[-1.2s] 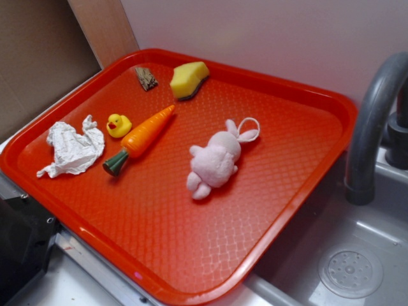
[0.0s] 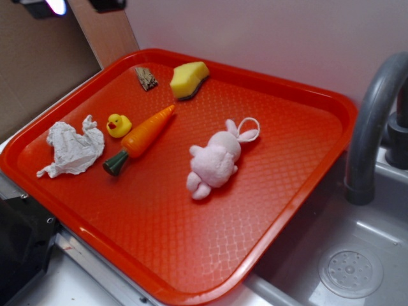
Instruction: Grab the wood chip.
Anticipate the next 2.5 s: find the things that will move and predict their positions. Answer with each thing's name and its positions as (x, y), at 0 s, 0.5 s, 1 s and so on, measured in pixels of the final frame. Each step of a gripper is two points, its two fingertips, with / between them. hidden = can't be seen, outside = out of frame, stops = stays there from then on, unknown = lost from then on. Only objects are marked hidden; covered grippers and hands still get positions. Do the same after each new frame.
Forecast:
wood chip: (146, 78) (146, 78) (146, 78) (147, 77) (138, 80) (129, 82)
yellow sponge: (188, 80) (188, 80) (189, 80) (193, 73) (193, 76) (193, 80)
robot's right gripper: (70, 11)/(118, 7) (96, 40)/(141, 30) (126, 70)/(166, 63) (142, 79)/(180, 74) (142, 81)/(167, 78) (126, 76)/(144, 79)

